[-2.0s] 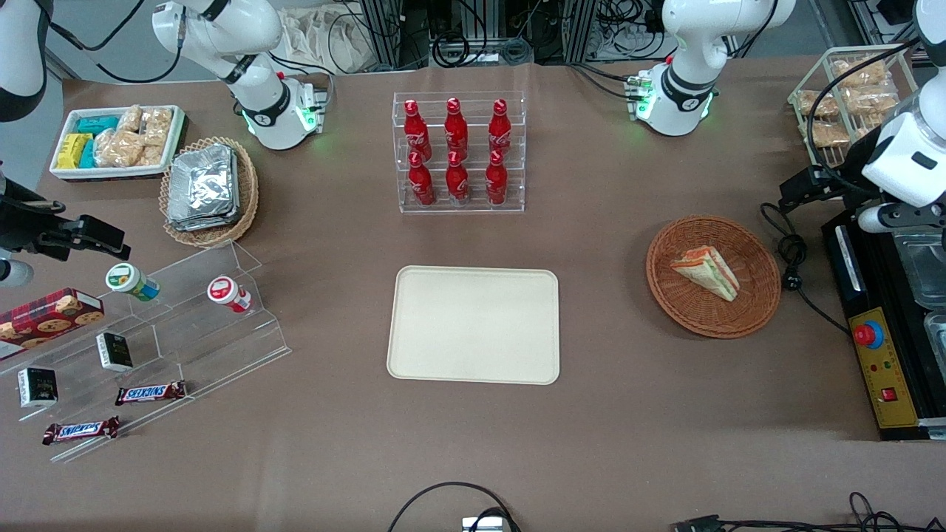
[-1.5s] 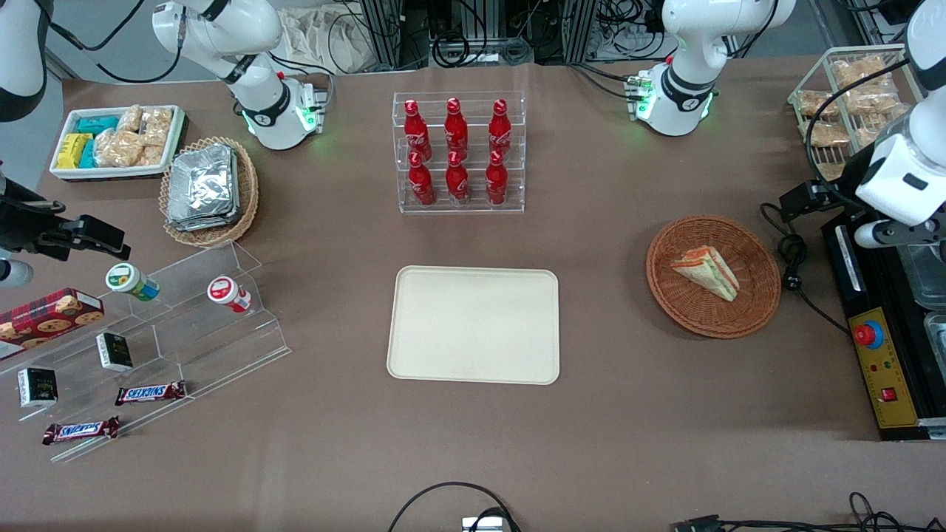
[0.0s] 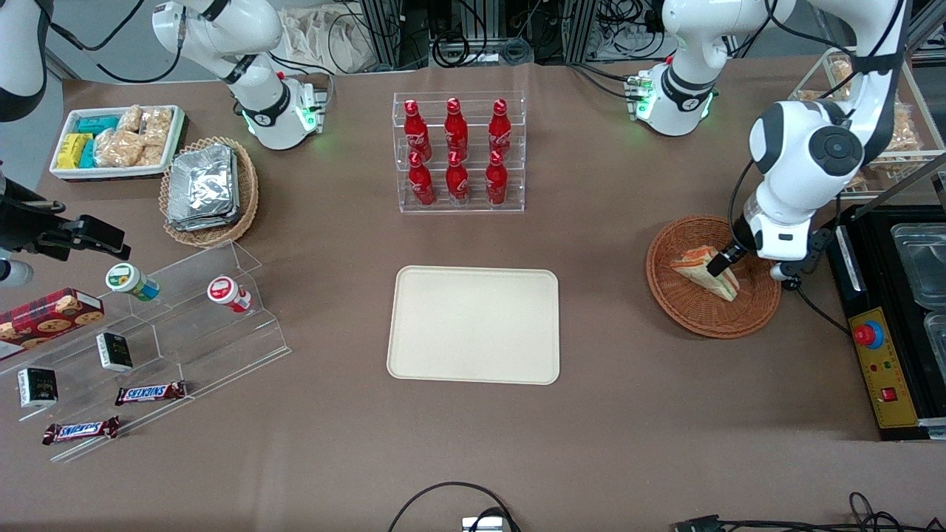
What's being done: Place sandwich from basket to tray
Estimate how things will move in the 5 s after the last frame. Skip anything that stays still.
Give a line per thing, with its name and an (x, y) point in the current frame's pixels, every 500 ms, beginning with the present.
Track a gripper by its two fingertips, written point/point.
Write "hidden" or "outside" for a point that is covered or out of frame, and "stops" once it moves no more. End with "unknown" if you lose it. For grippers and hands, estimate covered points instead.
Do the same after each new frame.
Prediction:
triangular sandwich: (708, 272) (708, 272) (708, 272) (708, 273) (708, 274) (718, 272) (701, 277) (668, 283) (629, 291) (583, 302) (552, 312)
gripper: (713, 273)/(741, 248) (702, 280)/(726, 254) (695, 281)/(717, 256) (695, 280)/(712, 262) (700, 272)/(707, 266) (715, 260)/(722, 258) (697, 263)/(705, 263) (666, 260)/(675, 261) (626, 267)/(635, 269) (577, 281)/(587, 283) (548, 293)/(558, 295)

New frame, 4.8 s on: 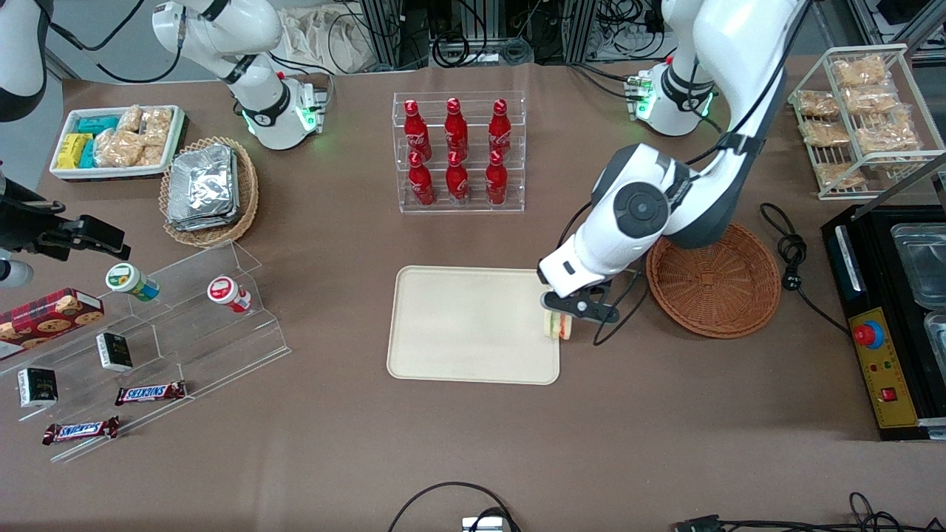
triangular sandwich: (557, 310) (540, 317) (531, 321) stops
gripper: (555, 289)/(565, 292) (534, 302)/(544, 304) (528, 308)/(537, 310) (522, 306)/(535, 309) (511, 309)/(546, 314) (514, 317)/(556, 318) (547, 330)/(593, 323) (615, 329)/(665, 312) (668, 328)/(717, 307) (728, 304)/(783, 288) (783, 252)/(845, 246)

